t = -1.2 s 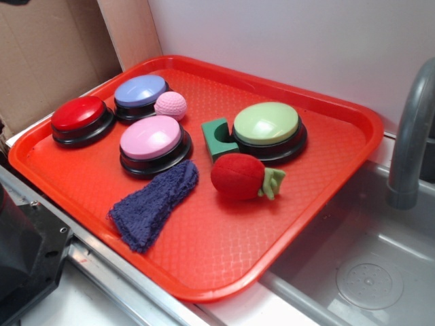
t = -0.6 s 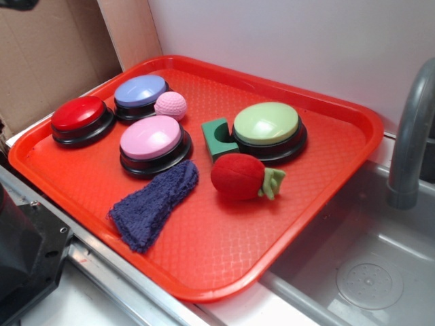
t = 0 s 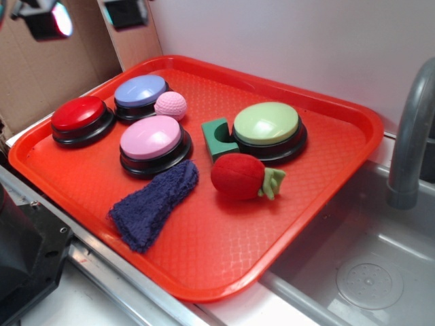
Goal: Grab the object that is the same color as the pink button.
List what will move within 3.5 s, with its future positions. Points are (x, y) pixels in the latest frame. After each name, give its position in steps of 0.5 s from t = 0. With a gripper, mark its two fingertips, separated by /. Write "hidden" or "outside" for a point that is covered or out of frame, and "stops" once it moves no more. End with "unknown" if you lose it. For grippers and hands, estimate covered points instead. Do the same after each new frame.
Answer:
pink golf ball: (171, 107) (171, 107) (173, 107) (177, 106) (179, 106) (178, 101) (167, 74) (155, 48)
robot's right gripper: (65, 41)/(127, 31) (121, 78)/(173, 63) (134, 105)/(181, 92) (145, 114)/(190, 103) (158, 119)/(198, 106) (165, 117)/(193, 109) (154, 86)/(182, 86) (146, 52)/(170, 57)

